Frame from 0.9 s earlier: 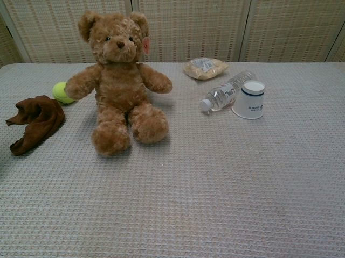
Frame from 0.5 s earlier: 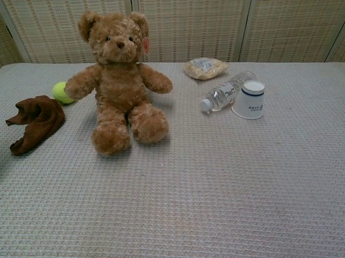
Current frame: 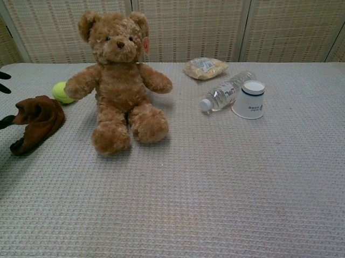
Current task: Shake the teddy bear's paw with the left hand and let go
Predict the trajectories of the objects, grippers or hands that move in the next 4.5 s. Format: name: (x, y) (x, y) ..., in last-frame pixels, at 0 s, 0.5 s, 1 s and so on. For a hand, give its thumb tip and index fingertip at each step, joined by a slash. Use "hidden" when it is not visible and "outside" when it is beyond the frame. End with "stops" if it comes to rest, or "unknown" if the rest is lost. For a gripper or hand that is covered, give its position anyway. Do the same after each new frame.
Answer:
left robot hand: (14, 117)/(10, 77) (52, 114)/(43, 74) (74, 106)/(64, 76) (84, 102)/(76, 79) (88, 96)/(82, 76) (80, 93)/(73, 79) (80, 99)/(73, 85) (82, 93)/(75, 79) (79, 87)/(72, 67) (67, 82)/(57, 37)

